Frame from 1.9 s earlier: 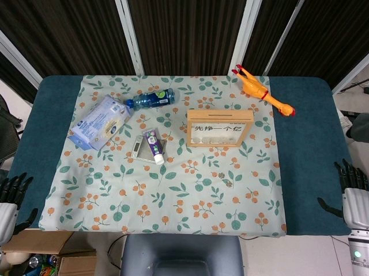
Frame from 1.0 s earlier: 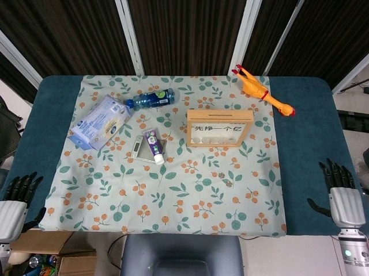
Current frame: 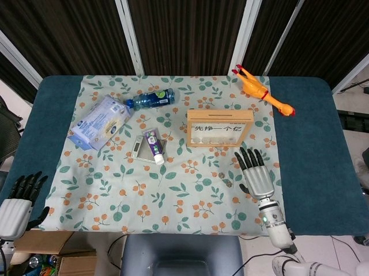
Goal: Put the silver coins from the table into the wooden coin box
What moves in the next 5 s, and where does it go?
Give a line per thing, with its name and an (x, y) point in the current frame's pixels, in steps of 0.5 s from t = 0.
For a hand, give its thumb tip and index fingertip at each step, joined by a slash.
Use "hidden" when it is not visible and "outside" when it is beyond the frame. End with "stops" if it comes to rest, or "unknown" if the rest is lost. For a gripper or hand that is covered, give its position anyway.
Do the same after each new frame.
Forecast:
left robot hand: (48, 207)/(47, 176) (46, 207)/(44, 176) (44, 207)/(42, 176) (42, 207)/(40, 177) (41, 207)/(39, 177) (41, 207)/(39, 177) (41, 207)/(40, 177) stops
right robot hand: (240, 185)/(235, 152) (228, 183)/(224, 164) (225, 183)/(224, 169) (224, 181)/(222, 170) (223, 180)/(222, 173) (223, 179)/(221, 174) (223, 179)/(222, 175) (223, 180)/(223, 176) (223, 180)/(223, 175) (223, 179)/(223, 175) (223, 177)/(224, 174)

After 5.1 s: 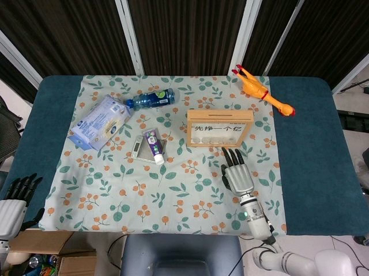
silver coin: (224, 176) (238, 142) (243, 114) hidden hidden (226, 140) stops
left robot hand: (43, 209)/(42, 178) (41, 209)/(39, 178) (40, 208)/(38, 177) (39, 208)/(37, 177) (38, 208)/(36, 177) (37, 208)/(35, 178) (36, 208)/(33, 178) (40, 210)/(37, 180) (39, 211)/(36, 180) stops
right robot hand: (223, 177)/(224, 174) (238, 143)/(239, 140) (243, 115)/(244, 111) (236, 112)/(237, 109) (230, 116)/(230, 113) (228, 118)/(225, 107) (241, 122)/(236, 94) (257, 175)/(254, 147) (247, 190)/(240, 165) (239, 188)/(231, 164) (234, 191)/(227, 171)

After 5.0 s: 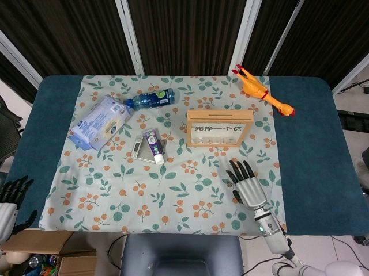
right robot hand: (234, 191)/(227, 171) (233, 191)/(229, 179) (232, 190)/(229, 180) (232, 188)/(229, 181) (231, 186)/(229, 183) (231, 187)/(230, 182) (230, 187)/(228, 180) (230, 186)/(229, 181) stops

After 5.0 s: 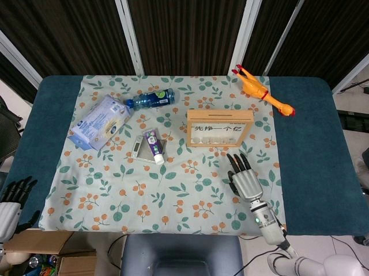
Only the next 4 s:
silver coin: (231, 182) (229, 175) (240, 129) (224, 113) (224, 113) (225, 115) (225, 115) (222, 135) (221, 140)
left robot hand: (39, 211)/(37, 181) (39, 210)/(37, 180) (39, 210)/(37, 179) (38, 209)/(36, 179) (38, 209)/(35, 178) (37, 208)/(35, 178) (37, 208)/(35, 178) (37, 208)/(34, 177) (34, 207)/(30, 176)
right robot hand: (230, 183)/(231, 181) (228, 177)/(229, 174) (239, 130)/(240, 127) (223, 115)/(225, 112) (224, 114)/(225, 111) (225, 116)/(226, 113) (224, 117)/(225, 114) (228, 122)/(221, 89) (284, 163)/(289, 122)

